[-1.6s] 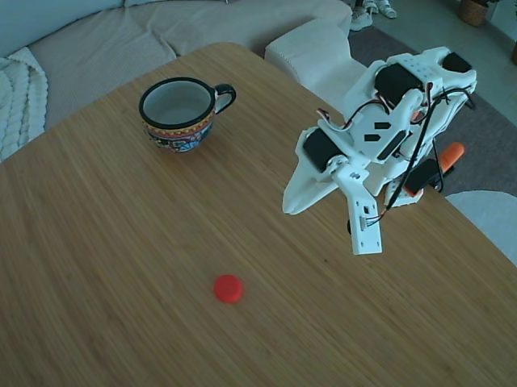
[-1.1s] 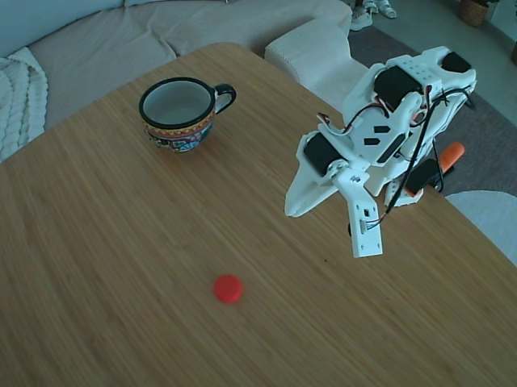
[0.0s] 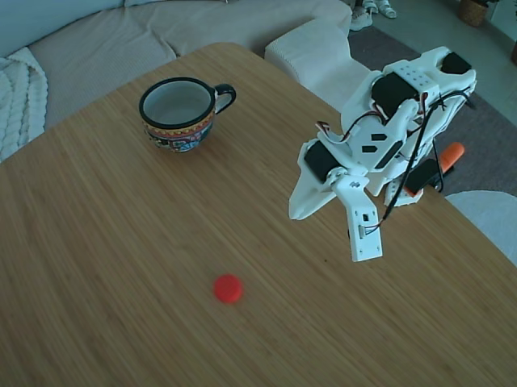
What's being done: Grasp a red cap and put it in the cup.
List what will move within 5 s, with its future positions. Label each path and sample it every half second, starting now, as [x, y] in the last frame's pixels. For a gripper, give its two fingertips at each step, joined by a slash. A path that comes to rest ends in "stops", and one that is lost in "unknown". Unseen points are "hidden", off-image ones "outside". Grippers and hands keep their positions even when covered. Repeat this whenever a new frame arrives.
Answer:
gripper: [294, 220]/[294, 220] [294, 221]/[294, 221] [292, 214]/[292, 214] [297, 186]/[290, 185] [269, 219]/[259, 223] [255, 248]/[226, 264] [250, 261]/[219, 284] [235, 275]/[198, 302] [243, 271]/[208, 298] [253, 279]/[219, 308] [260, 287]/[228, 318]

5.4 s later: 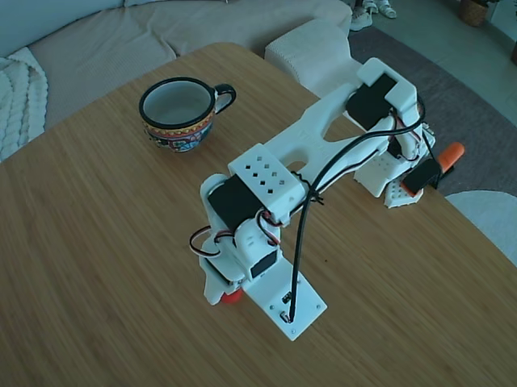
red cap: [228, 289] [229, 288] [231, 288] hidden hidden [199, 258] [180, 224] hidden hidden hidden hidden
gripper: [250, 276]/[216, 305] [248, 271]/[213, 298] [251, 274]/[217, 302] [249, 276]/[234, 288] [248, 272]/[232, 284] [216, 258]/[197, 269] [195, 235]/[174, 242] [170, 160]/[149, 159] [171, 120]/[152, 116] [182, 87]/[165, 80] [183, 91]/[167, 85]

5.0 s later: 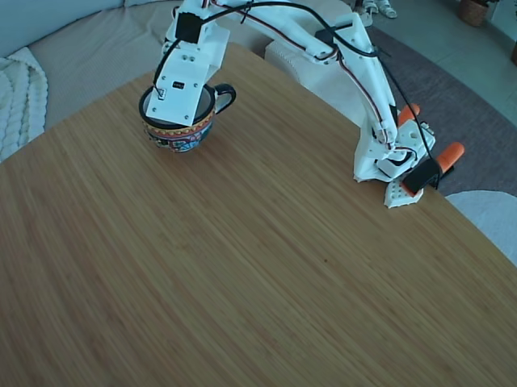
gripper: [184, 92]/[168, 87] [180, 108]/[163, 104] [181, 105]/[164, 101] [184, 98]/[168, 93] [185, 95]/[164, 88] [185, 94]/[150, 83] [179, 94]/[143, 83] [160, 100]/[121, 89] [141, 102]/[99, 87] [148, 105]/[103, 90] [182, 127]/[131, 116]

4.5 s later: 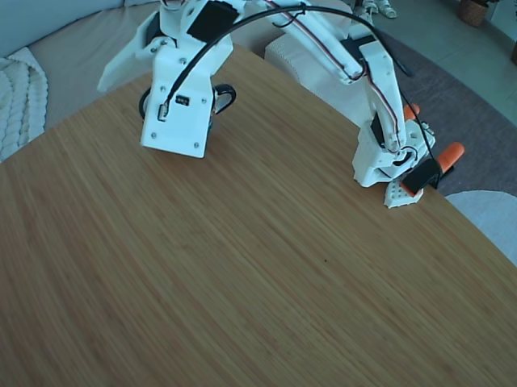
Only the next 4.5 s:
gripper: [147, 105]/[102, 90] [180, 126]/[129, 114] [237, 121]/[190, 109] [277, 113]/[236, 101] [293, 132]/[254, 127] [324, 166]/[295, 171] [323, 174]/[296, 179] [311, 190]/[283, 196] [317, 206]/[293, 217] [326, 199]/[306, 205]

